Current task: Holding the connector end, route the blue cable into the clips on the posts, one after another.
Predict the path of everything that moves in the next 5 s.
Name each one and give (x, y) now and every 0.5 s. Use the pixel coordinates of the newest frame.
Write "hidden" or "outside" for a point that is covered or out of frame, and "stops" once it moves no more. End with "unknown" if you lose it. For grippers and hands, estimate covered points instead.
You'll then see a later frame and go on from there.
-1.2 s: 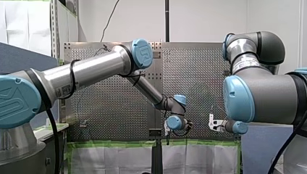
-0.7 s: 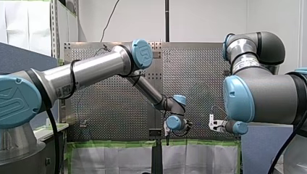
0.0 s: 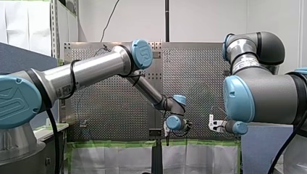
thin blue cable: (142, 102) (142, 101) (142, 99) (141, 98) (140, 98) (137, 98) (135, 98) (135, 98) (136, 96) (138, 94) (139, 93)
robot's left gripper: (189, 126) (190, 125) (188, 112) (180, 98) (174, 92) (162, 90) (156, 82) (153, 74) (145, 72) (138, 82) (133, 93)
robot's right gripper: (214, 126) (214, 126) (214, 126) (214, 126) (213, 127) (213, 127) (213, 127) (214, 126) (218, 118) (219, 103) (214, 101)

